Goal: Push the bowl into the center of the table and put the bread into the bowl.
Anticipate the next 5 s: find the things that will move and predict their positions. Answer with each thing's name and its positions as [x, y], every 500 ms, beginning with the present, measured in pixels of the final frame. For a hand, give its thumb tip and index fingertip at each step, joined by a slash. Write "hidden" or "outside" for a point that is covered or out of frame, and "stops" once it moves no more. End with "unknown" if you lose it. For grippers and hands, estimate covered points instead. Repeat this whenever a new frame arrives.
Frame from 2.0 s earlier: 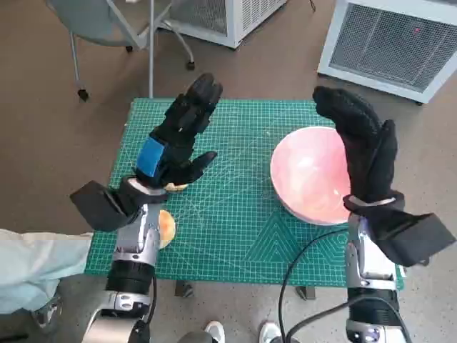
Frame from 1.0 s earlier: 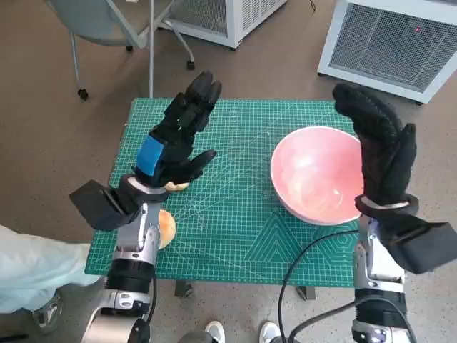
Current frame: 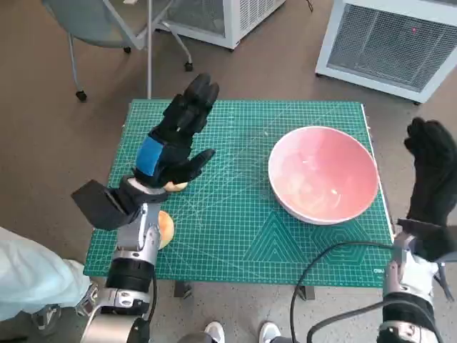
pink bowl: [325, 176] [325, 176] [315, 175] [298, 173] [275, 170] [258, 171] stops
left: [214, 152]/[216, 85] [213, 150]/[215, 84] [209, 150]/[209, 83] [203, 150]/[202, 84] [194, 153]/[188, 86] [186, 156]/[179, 87] [186, 158]/[177, 90] [188, 157]/[179, 89] [201, 153]/[203, 85] [222, 156]/[225, 79] [216, 158]/[220, 81]
right: [456, 144]/[416, 120] [433, 146]/[398, 131] [414, 142]/[381, 131] [396, 134]/[363, 124] [373, 121]/[339, 114] [352, 118]/[320, 112] [351, 109]/[317, 103] [363, 90]/[325, 79] [369, 103]/[310, 78] [370, 109]/[307, 84] [367, 111]/[303, 85]

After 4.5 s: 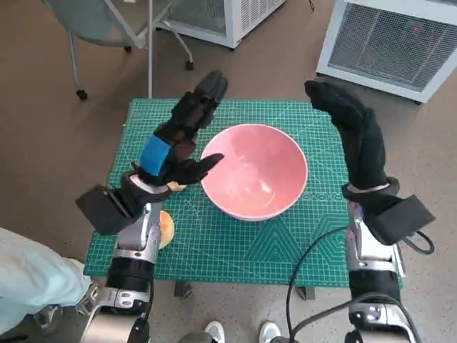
oblong ridged bread: [164, 174] [164, 174] [164, 174] [164, 174] [164, 174] [164, 174] [164, 174] [168, 159] [175, 134] [190, 126] [218, 144]
left: [222, 156]/[225, 79] [216, 158]/[220, 81] [209, 160]/[215, 82] [198, 164]/[206, 88] [168, 174]/[180, 116] [173, 187]/[186, 143] [174, 188]/[190, 152] [177, 175]/[196, 141] [183, 154]/[204, 117] [196, 148]/[220, 111] [220, 164]/[250, 130]
right: [370, 109]/[307, 84] [367, 111]/[303, 85] [365, 112]/[299, 87] [362, 114]/[296, 88] [357, 114]/[292, 89] [355, 114]/[290, 91] [354, 114]/[289, 91] [355, 115]/[290, 91] [358, 116]/[291, 91] [361, 118]/[293, 91] [363, 121]/[295, 93]

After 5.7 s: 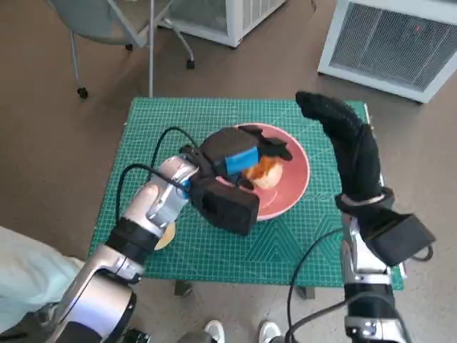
oblong ridged bread: [257, 169] [258, 175] [258, 180] stops
round bread bun: [154, 229] [154, 229] [154, 229] [154, 229] [154, 229] [154, 229] [154, 229] [155, 224] [152, 211] [158, 181] [193, 144]
left: [253, 187]/[291, 157] [232, 192]/[273, 147] [212, 198]/[254, 136] [183, 215]/[227, 149] [152, 235]/[197, 166] [141, 245]/[185, 184] [143, 247]/[186, 202] [155, 242]/[187, 208] [153, 229]/[181, 202] [160, 201]/[185, 174] [195, 165]/[220, 137]
right: [366, 125]/[298, 94] [365, 125]/[296, 95] [363, 125]/[295, 96] [359, 125]/[291, 97] [353, 125]/[287, 99] [351, 125]/[285, 100] [350, 124]/[284, 100] [351, 124]/[285, 99] [354, 124]/[287, 98] [355, 124]/[288, 98] [358, 125]/[291, 99]

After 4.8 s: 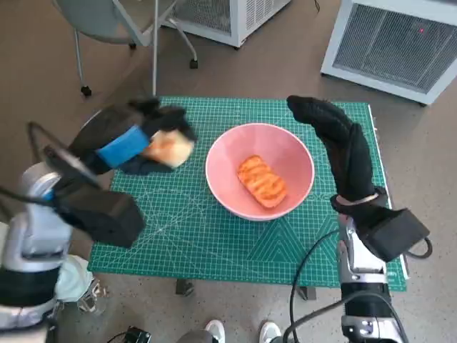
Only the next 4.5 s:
round bread bun: [168, 147] [231, 139] [252, 157] [250, 170] [242, 175] [239, 189] stops
left: [172, 169]/[196, 139] [228, 159]/[256, 135] [250, 174]/[280, 153] [245, 187]/[280, 162] [246, 181]/[289, 140] [240, 174]/[274, 109] [225, 150]/[237, 58] [217, 147]/[222, 60] [214, 150]/[217, 63] [221, 154]/[225, 71]
right: [356, 124]/[289, 99] [361, 126]/[293, 100] [368, 129]/[300, 102] [374, 131]/[305, 103] [377, 131]/[307, 102] [383, 130]/[310, 100] [391, 124]/[314, 91] [393, 116]/[314, 81] [390, 115]/[311, 77] [390, 111]/[308, 73]

